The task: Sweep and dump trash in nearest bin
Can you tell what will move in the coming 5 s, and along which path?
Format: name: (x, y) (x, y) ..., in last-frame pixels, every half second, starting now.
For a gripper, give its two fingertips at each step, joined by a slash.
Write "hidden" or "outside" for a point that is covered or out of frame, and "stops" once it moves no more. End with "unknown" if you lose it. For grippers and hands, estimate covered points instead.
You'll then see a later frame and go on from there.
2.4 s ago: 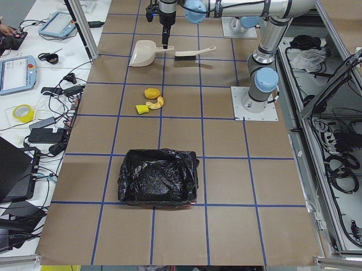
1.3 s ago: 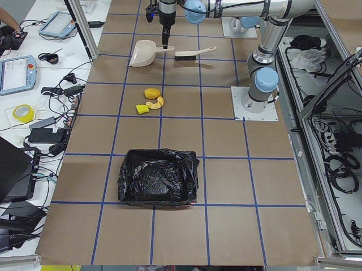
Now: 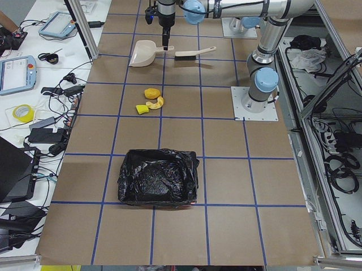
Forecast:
beige dustpan: (146, 53) (146, 53) (146, 53) (146, 53) (146, 53) (146, 53) (146, 53) (145, 51) (143, 47) (140, 44) (137, 64)
robot's left gripper: (166, 51)/(167, 39) (151, 55)/(153, 43) (141, 53)/(144, 42) (143, 50)/(147, 40) (149, 51)/(154, 42) (157, 53)/(162, 44) (162, 53)/(167, 45) (164, 54)/(168, 46) (166, 52)/(168, 49) (158, 48)/(160, 45) (140, 59)/(144, 56)
robot's right gripper: (182, 5)/outside (186, 21)/(187, 13) (195, 35)/(195, 26) (200, 47)/(199, 38) (203, 52)/(201, 44) (204, 54)/(203, 47) (205, 54)/(204, 49) (205, 54)/(205, 50) (206, 55)/(205, 51) (205, 55)/(205, 52) (204, 53)/(203, 51)

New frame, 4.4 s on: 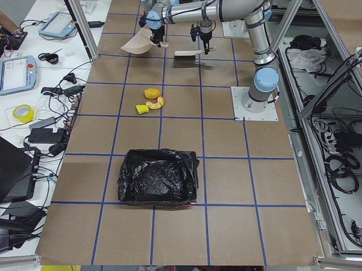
beige dustpan: (141, 42) (137, 62) (134, 82) (132, 101) (139, 117) (143, 125) stops
beige brush with black bristles: (191, 54) (186, 51) (181, 49) (174, 48) (163, 54) (155, 64) (153, 75) (157, 82) (158, 86) (159, 90) (159, 95)
oval golden bread roll: (152, 93) (152, 93) (152, 93) (152, 93) hidden hidden hidden hidden hidden (147, 104) (146, 107)
robot's left gripper: (160, 48)/(162, 45) (142, 57)/(145, 54) (138, 86)/(143, 83) (140, 118)/(146, 115) (138, 138)/(145, 137) (138, 144)/(144, 143) (137, 144)/(144, 143) stops
robot's right gripper: (206, 55)/(205, 52) (204, 54)/(203, 51) (200, 48)/(200, 45) (190, 48)/(190, 45) (178, 54)/(178, 51) (171, 63)/(171, 60) (170, 78)/(170, 75) (173, 84)/(173, 81) (177, 91)/(177, 88) (175, 97)/(176, 95) (174, 102)/(174, 100)

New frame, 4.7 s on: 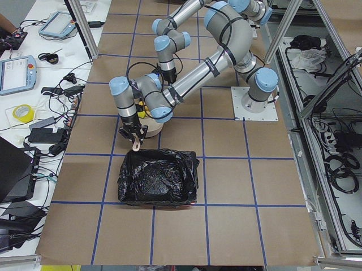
beige dustpan: (145, 128) (145, 128) (145, 128) (145, 127) (145, 126) (146, 122) (146, 116) (148, 126) (150, 138) (149, 154) (143, 176)
beige brush with black bristles: (159, 91) (160, 98) (161, 104) (160, 101) (158, 89) (153, 69) (146, 44) (157, 42) (170, 42) (180, 45) (187, 51)
yellow sponge: (141, 113) hidden hidden hidden hidden hidden hidden hidden hidden (143, 155) (139, 172)
oval golden bread roll: (147, 104) (145, 110) (144, 117) (143, 119) (144, 119) (144, 115) (144, 108) (153, 117) (162, 129) (162, 143) (148, 163)
curved croissant: hidden hidden hidden (153, 125) (154, 124) (154, 120) (155, 113) (160, 122) (164, 133) (167, 140) hidden
robot's left gripper: (135, 144)/(142, 144) (135, 144)/(141, 144) (135, 144)/(141, 144) (135, 144)/(142, 144) (136, 144)/(142, 144) (135, 140)/(141, 140) (136, 133)/(143, 132) (144, 130)/(151, 129) (154, 152)/(162, 149) (168, 181)/(176, 177) (162, 201)/(170, 197)
robot's right gripper: (174, 100)/(175, 97) (173, 104)/(173, 103) (172, 110)/(172, 108) (174, 111)/(175, 110) (174, 103)/(174, 102) (166, 72)/(167, 71) (163, 48)/(164, 46) (168, 47)/(169, 44) (181, 43)/(181, 40) (197, 48)/(197, 45) (203, 53)/(203, 50)

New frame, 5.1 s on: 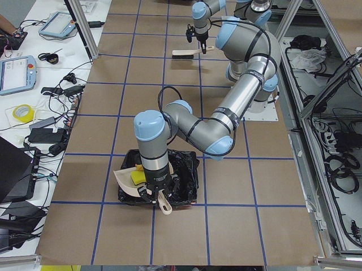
beige dustpan: (141, 182) (141, 183) (140, 184) (140, 185) (130, 160) (120, 135) (115, 110) (118, 87) (120, 64) (127, 49) (140, 48)
yellow sponge: (139, 177) hidden hidden hidden hidden hidden (139, 169) stops
oval golden bread roll: (144, 168) (151, 167) (157, 165) (164, 164) stops
curved croissant: hidden hidden hidden (158, 177) (157, 181) (156, 184) stops
robot's left gripper: (159, 204)/(167, 201) (152, 209)/(161, 206) (141, 204)/(151, 203) (126, 197)/(136, 199) (114, 184)/(124, 186) (109, 145)/(120, 147) (110, 111)/(119, 112) (120, 93)/(127, 92) (135, 69)/(140, 66) (154, 52)/(156, 48) (165, 49)/(166, 45)
robot's right gripper: (204, 54)/(203, 51) (205, 55)/(204, 52) (205, 55)/(205, 52) (206, 55)/(205, 53) (206, 57)/(205, 49) (202, 55)/(202, 45) (194, 37)/(193, 27) (184, 8)/outside outside outside outside

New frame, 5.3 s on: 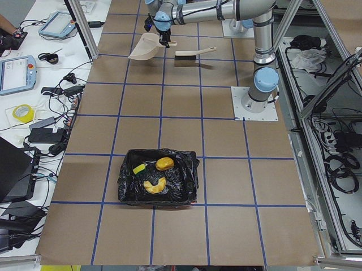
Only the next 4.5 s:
beige dustpan: (147, 47) (150, 48) (152, 49) (152, 50) stops
robot's left gripper: (168, 48)/(170, 45) (171, 48)/(172, 45) (171, 49)/(172, 45) (171, 49)/(172, 45) (171, 50)/(172, 46) (172, 50)/(172, 47) (170, 50)/(171, 40) (164, 52)/(165, 42) (157, 55)/(158, 44) (158, 53)/(159, 42)

